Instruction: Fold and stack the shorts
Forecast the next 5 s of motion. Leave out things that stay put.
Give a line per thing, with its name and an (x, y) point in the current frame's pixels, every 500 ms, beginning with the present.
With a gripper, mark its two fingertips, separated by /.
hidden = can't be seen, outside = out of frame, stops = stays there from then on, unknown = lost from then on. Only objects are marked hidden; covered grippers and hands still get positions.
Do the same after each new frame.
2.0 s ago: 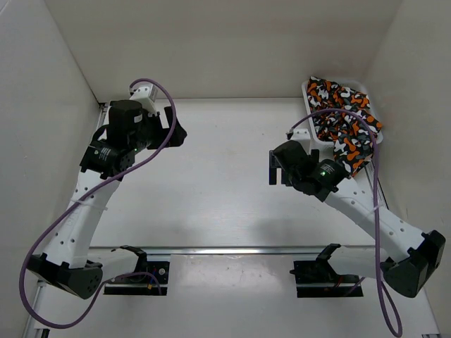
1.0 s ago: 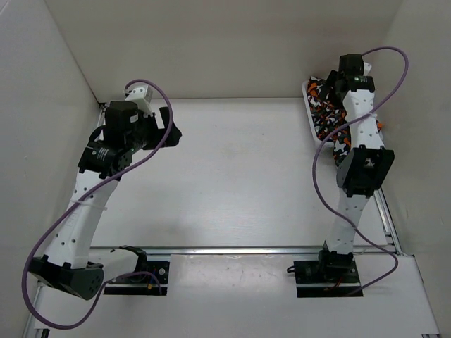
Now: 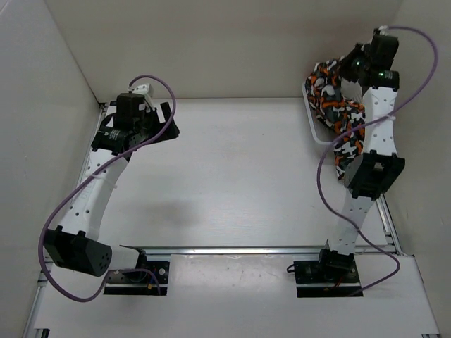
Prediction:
orange camouflage shorts: (340, 117) (276, 120) (238, 188) (237, 189) (235, 186) (192, 133) (189, 169) (189, 173) (189, 173) (188, 173) (190, 177)
robot's left gripper: (154, 135)/(177, 130) (121, 128)/(143, 117) (135, 147)/(150, 139) (171, 172)/(191, 164) (190, 163)/(190, 163) (181, 84)/(181, 84) (181, 180)/(196, 176) (197, 159)/(220, 156) (220, 153)/(221, 153) (186, 146)/(186, 146) (183, 154)/(183, 154)
robot's right gripper: (332, 68)/(332, 68) (270, 34)/(270, 34) (278, 142)/(295, 145) (252, 151)/(271, 155) (225, 147)/(231, 149) (226, 93)/(226, 93) (246, 166)/(250, 166) (266, 172)/(278, 175) (272, 176)/(285, 181) (222, 175)/(238, 175) (226, 187)/(227, 186)

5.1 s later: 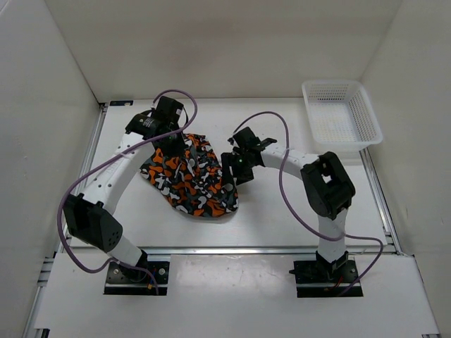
orange camouflage shorts: (190, 177) (190, 178) (192, 169) (211, 129) (224, 142) (230, 159) (232, 166) (233, 164) (225, 152) (225, 152) (229, 142)
robot's left gripper: (183, 154)/(183, 154) (181, 158)/(181, 158) (176, 157)/(176, 157) (154, 81)/(154, 81) (154, 180)/(173, 167) (153, 199)/(169, 185) (165, 215)/(177, 205) (173, 200)/(173, 200) (167, 195)/(167, 195) (167, 194)/(167, 194) (158, 138)/(158, 138)
robot's right gripper: (222, 184)/(235, 184) (236, 196)/(251, 197) (232, 192)/(232, 192) (275, 78)/(275, 78) (284, 179)/(292, 183) (281, 193)/(296, 203) (283, 196)/(297, 209) (285, 197)/(289, 200) (286, 174)/(298, 182) (281, 181)/(282, 181) (293, 133)/(293, 133)

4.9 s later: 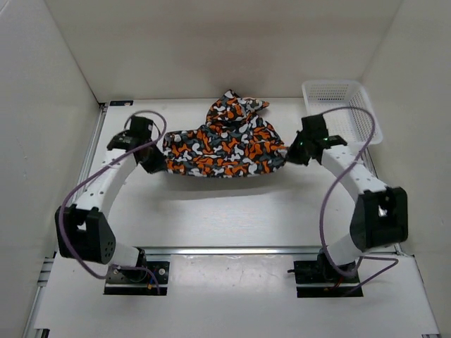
orange camouflage shorts: (228, 142) (235, 140) (209, 190) (211, 176) (211, 165) (211, 160) (225, 172) (237, 188) (242, 196) (244, 204) (244, 204)
robot's left gripper: (165, 167)/(165, 167) (106, 106)/(106, 106) (66, 124)/(66, 124) (143, 74)/(143, 74) (155, 103)/(155, 103) (149, 97)/(149, 97) (174, 142)/(174, 142) (194, 198)/(194, 198) (190, 184)/(190, 184) (184, 233)/(206, 225) (179, 229)/(200, 220)
robot's right gripper: (286, 158)/(286, 158) (319, 115)/(319, 115) (338, 133)/(338, 133) (288, 118)/(288, 118) (266, 119)/(266, 119) (265, 114)/(265, 114) (285, 130)/(285, 130) (303, 164)/(303, 164) (314, 159)/(314, 159) (309, 192)/(325, 204) (304, 199)/(322, 213)

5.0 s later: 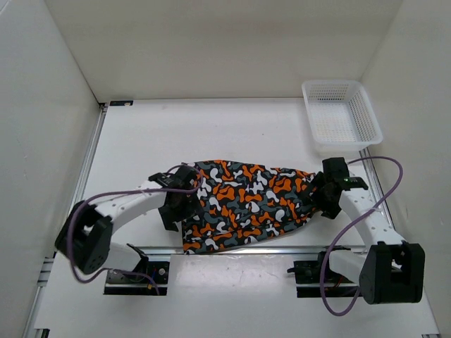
orange camouflage shorts: (244, 204) (241, 191) (230, 176) (226, 170) (228, 169) (230, 168) (230, 174) (230, 174) (230, 173) (229, 178) (209, 183)
robot's left gripper: (179, 229)/(200, 220) (192, 202)/(192, 202) (165, 183)/(184, 173) (170, 195)/(177, 193) (173, 191)/(173, 191) (166, 160)/(166, 160) (160, 214)/(179, 204) (168, 174)/(184, 166) (176, 176)/(176, 176) (179, 189)/(179, 189) (179, 190)/(179, 190)
robot's right gripper: (304, 200)/(322, 213) (296, 199)/(296, 199) (282, 176)/(294, 184) (292, 177)/(298, 180) (296, 175)/(296, 175) (299, 155)/(299, 155) (290, 183)/(307, 192) (290, 182)/(304, 192) (289, 182)/(289, 182) (290, 163)/(290, 163) (213, 173)/(213, 173)

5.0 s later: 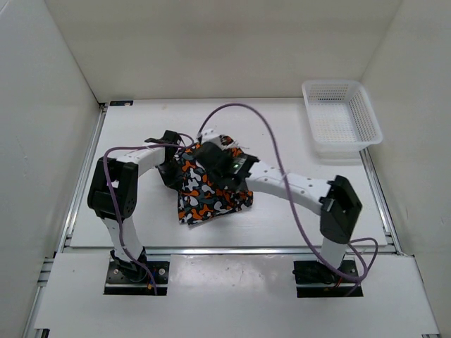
orange camouflage shorts: (210, 183) (204, 183) (198, 182) (195, 182) (196, 182) (197, 181) (197, 180) (186, 184) (184, 184) (185, 180) (199, 176)
robot's left gripper: (179, 190)/(179, 190) (175, 192)/(185, 187) (147, 165)/(165, 152) (156, 168)/(157, 167) (177, 185)/(192, 182) (186, 175)/(186, 175) (186, 171)/(186, 171) (154, 189)/(164, 184) (156, 163)/(157, 163) (168, 179)/(168, 179) (192, 166)/(197, 165)
robot's right gripper: (215, 170)/(215, 170) (204, 178)/(204, 178) (175, 185)/(192, 173) (221, 166)/(232, 163) (237, 174)/(251, 173) (242, 173)/(256, 172) (247, 174)/(260, 173) (245, 176)/(260, 175) (212, 175)/(212, 175) (212, 190)/(212, 190) (238, 183)/(238, 183)

